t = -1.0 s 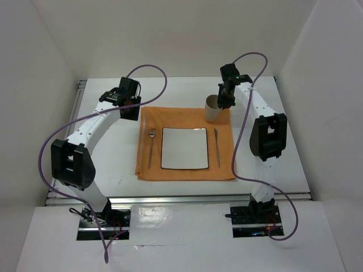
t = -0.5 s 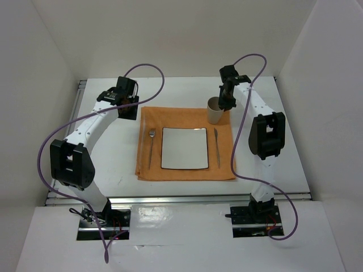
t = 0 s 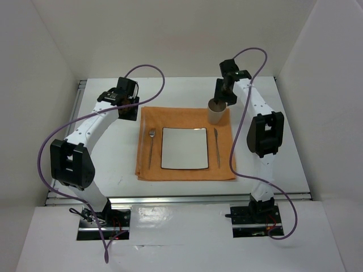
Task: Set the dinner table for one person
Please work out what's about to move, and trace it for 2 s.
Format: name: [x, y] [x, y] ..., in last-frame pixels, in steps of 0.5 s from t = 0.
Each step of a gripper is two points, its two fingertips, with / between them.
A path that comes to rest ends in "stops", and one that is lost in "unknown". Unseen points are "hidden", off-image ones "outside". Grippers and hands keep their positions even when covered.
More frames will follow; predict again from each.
robot's left gripper: [120, 117]/[132, 118] [119, 117]/[130, 118] [104, 114]/[117, 115] [72, 136]/[86, 134] [68, 142]/[82, 139]
robot's right gripper: [218, 103]/[228, 105] [222, 91]/[238, 93] [247, 107]/[267, 114] [258, 130]/[277, 141] [261, 134]/[281, 146]

